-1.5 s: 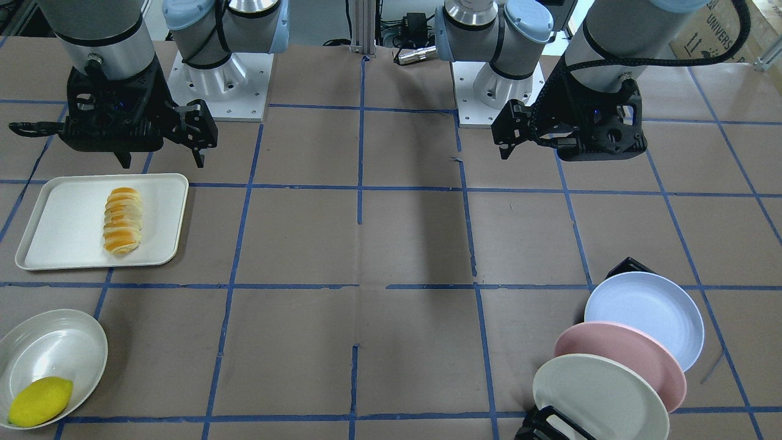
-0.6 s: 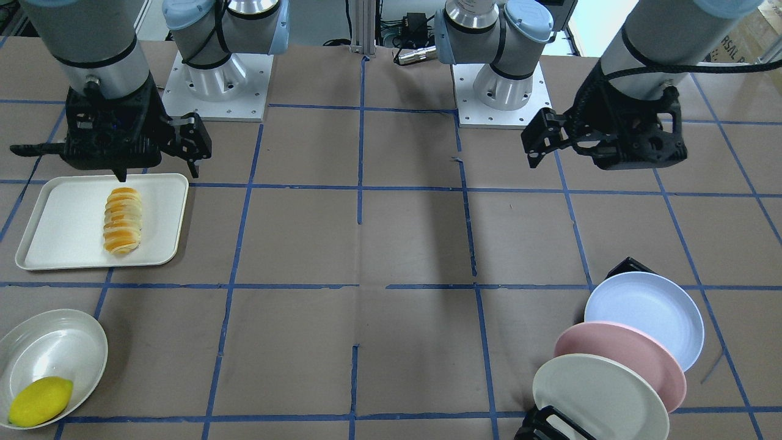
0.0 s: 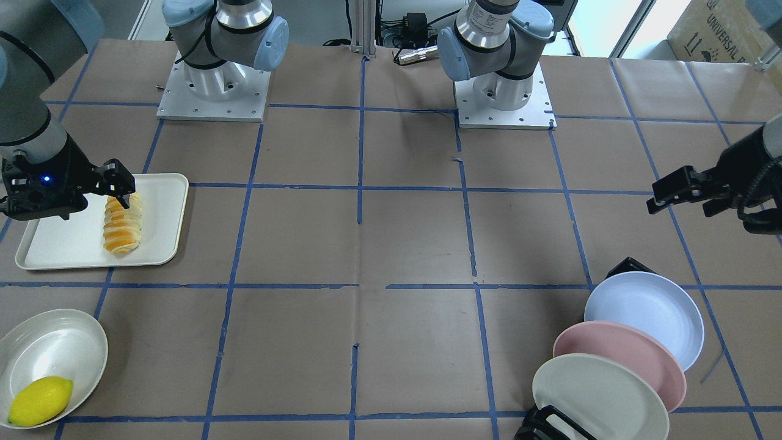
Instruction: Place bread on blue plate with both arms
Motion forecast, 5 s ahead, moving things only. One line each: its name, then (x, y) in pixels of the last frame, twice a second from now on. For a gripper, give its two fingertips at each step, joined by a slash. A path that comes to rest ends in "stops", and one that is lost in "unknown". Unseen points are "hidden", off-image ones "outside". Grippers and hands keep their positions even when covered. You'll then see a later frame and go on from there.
striped bread roll: (122, 220) (122, 220) (122, 220) (117, 217) (107, 211) (97, 205) (79, 167) (91, 139) (170, 175) (243, 214) (272, 248)
light blue plate: (644, 321) (644, 321) (644, 321) (647, 317) (653, 306) (659, 296) (618, 256) (540, 213) (452, 233) (377, 266) (372, 276)
robot's left gripper: (701, 211)/(650, 209) (732, 266)/(689, 258) (704, 311)/(667, 303) (700, 323)/(674, 317) (694, 320)/(691, 320) (710, 308)/(708, 307) (701, 266)/(698, 265) (595, 218)/(593, 218) (485, 234)/(483, 234) (425, 277)/(422, 276) (412, 296)/(404, 293)
robot's right gripper: (128, 206)/(72, 216) (138, 208)/(92, 214) (139, 214)/(96, 219) (146, 214)/(107, 218) (134, 216)/(121, 217) (112, 205)/(104, 206) (78, 151)/(68, 151) (105, 131)/(93, 131) (189, 171)/(178, 172) (248, 194)/(238, 195) (271, 222)/(261, 224)

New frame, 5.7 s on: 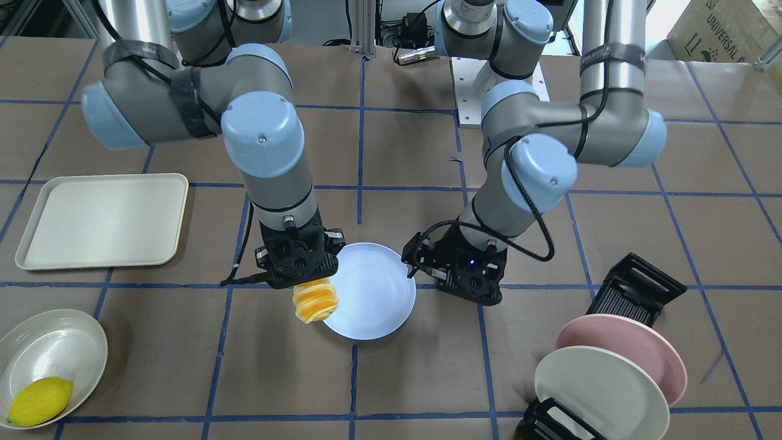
striped bread roll: (315, 298) (355, 309) (379, 314) (368, 305) (361, 300) (355, 297) stops
robot's left gripper: (483, 266)/(433, 252) (536, 204)/(479, 196) (561, 182)/(502, 176) (567, 176)/(510, 171) (568, 177)/(511, 171) (563, 173)/(505, 167) stops
robot's right gripper: (334, 288)/(327, 290) (377, 312)/(371, 314) (374, 288)/(368, 290) (364, 279)/(358, 281) (363, 277)/(350, 282) (373, 273)/(333, 288) (336, 288)/(284, 301) (233, 310)/(165, 315) (208, 225)/(133, 232) (218, 173)/(154, 176) (219, 170)/(156, 172)

